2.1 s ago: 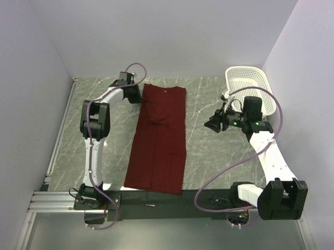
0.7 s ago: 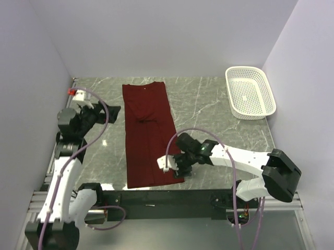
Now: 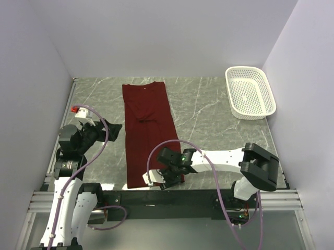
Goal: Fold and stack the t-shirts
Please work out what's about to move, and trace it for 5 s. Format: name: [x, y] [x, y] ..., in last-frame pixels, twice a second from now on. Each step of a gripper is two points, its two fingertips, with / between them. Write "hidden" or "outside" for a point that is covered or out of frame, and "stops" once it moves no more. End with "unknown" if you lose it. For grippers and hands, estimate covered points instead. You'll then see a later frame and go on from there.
robot's left gripper: [106, 122]/[121, 124] [106, 122]/[121, 124] [107, 123]/[121, 125] [109, 124]/[123, 126] [116, 128]/[127, 128] [130, 155]/[140, 150] [141, 133]/[151, 151] [138, 144]/[142, 165] [130, 145]/[134, 165] [131, 153]/[132, 171] [150, 170]/[147, 184]
robot's right gripper: [168, 186]/[165, 180] [167, 184]/[166, 181] [166, 183]/[166, 183] [168, 184]/[168, 184] [174, 175]/[171, 167] [185, 172]/[182, 162] [186, 170]/[183, 160] [185, 187]/[179, 179] [180, 185]/[176, 178] [179, 176]/[179, 176] [176, 170]/[176, 170]

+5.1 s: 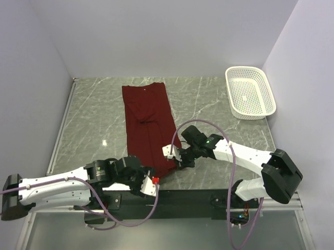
dark red t-shirt: [151, 133] [151, 132] [151, 132] [151, 132] [150, 129] [150, 123] [149, 115] stops
robot's left gripper: [154, 176]/[150, 190] [153, 172]/[152, 185] [151, 173]/[150, 184] [150, 179]/[150, 182] [149, 176]/[149, 176] [140, 139]/[140, 139] [137, 105]/[137, 105] [139, 103]/[139, 103] [139, 102]/[139, 102] [137, 99]/[140, 104] [119, 84]/[131, 92]
robot's right gripper: [177, 168]/[177, 168] [178, 166]/[178, 166] [178, 166]/[178, 166] [178, 166]/[178, 166] [178, 165]/[178, 165] [169, 131]/[169, 131] [164, 104]/[164, 104] [167, 101]/[167, 101] [165, 99]/[165, 99] [163, 101]/[168, 94] [167, 107]/[174, 99]

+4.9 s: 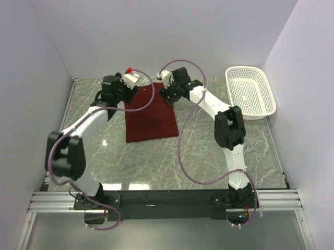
dark red t-shirt: [149, 113] [149, 113] [149, 113] [149, 113] [149, 113] [149, 116] [156, 129] [162, 138] [161, 132] [159, 126] [159, 122]
robot's left gripper: [122, 84]/[132, 92] [123, 112]/[132, 113] [125, 127]/[133, 137] [131, 135]/[135, 144] [130, 136]/[132, 141] [133, 138]/[133, 138] [144, 158]/[144, 158] [150, 164]/[150, 164] [139, 124]/[139, 124] [139, 115]/[139, 115] [136, 110]/[136, 110]
robot's right gripper: [165, 103]/[172, 96] [174, 120]/[177, 113] [174, 139]/[173, 129] [173, 136]/[171, 126] [173, 137]/[171, 128] [171, 133]/[171, 133] [185, 149]/[185, 149] [192, 156]/[192, 156] [173, 114]/[173, 114] [172, 111]/[172, 111] [175, 111]/[175, 111]

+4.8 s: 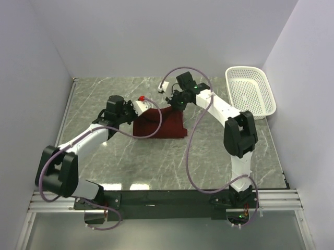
dark red t-shirt: [159, 124] [159, 120] [158, 131] [156, 140] [155, 129] [155, 124] [155, 133] [156, 146] [154, 147] [149, 140] [149, 134]
robot's left gripper: [138, 111]/[138, 111] [134, 121]/[134, 121] [135, 139]/[135, 139] [139, 128]/[139, 128] [138, 110]/[138, 110] [141, 107]/[141, 107] [134, 113]/[134, 113] [136, 139]/[136, 139] [138, 134]/[138, 134] [131, 122]/[131, 122] [133, 116]/[133, 116]
robot's right gripper: [173, 109]/[173, 109] [176, 121]/[176, 121] [177, 143]/[177, 143] [171, 129]/[171, 129] [171, 114]/[171, 114] [172, 114]/[172, 114] [174, 122]/[174, 122] [177, 155]/[177, 155] [176, 140]/[176, 140] [167, 124]/[167, 124] [169, 120]/[169, 120]

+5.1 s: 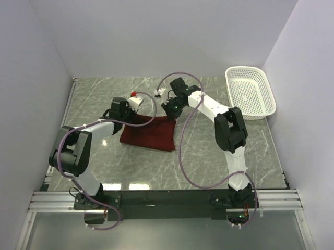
dark red t-shirt: [149, 133] [149, 130] [148, 128] [148, 128] [148, 128] [149, 126] stops
robot's left gripper: [133, 116]/[133, 116] [129, 115]/[129, 115] [120, 104]/[128, 107] [125, 97]/[132, 99] [141, 117]/[142, 117] [136, 116]/[137, 115] [132, 114]/[133, 114] [122, 96]/[126, 95] [139, 130]/[140, 129] [140, 134]/[140, 134] [127, 124]/[132, 120]
robot's right gripper: [169, 120]/[169, 120] [169, 118]/[169, 118] [169, 110]/[176, 105] [167, 114]/[167, 113] [162, 119]/[162, 119] [168, 116]/[168, 116] [175, 112]/[175, 112] [173, 112]/[173, 112] [153, 135]/[153, 135] [160, 136]/[160, 136] [170, 133]/[170, 133]

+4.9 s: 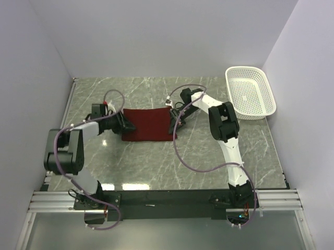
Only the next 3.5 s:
dark red t-shirt: [149, 125] [149, 125] [148, 125] [146, 124] [120, 115] [93, 106] stops
robot's left gripper: [132, 129]/[135, 127] [115, 120]/[125, 115] [123, 130]/[129, 126] [126, 127]/[126, 127] [87, 115]/[87, 115] [66, 109]/[74, 105] [57, 102]/[73, 93] [100, 106]/[116, 108]
robot's right gripper: [169, 134]/[169, 134] [185, 112]/[191, 107] [188, 123]/[193, 118] [189, 121]/[194, 117] [190, 121]/[195, 117] [190, 122]/[195, 118] [193, 122]/[199, 118] [221, 104]/[239, 100]

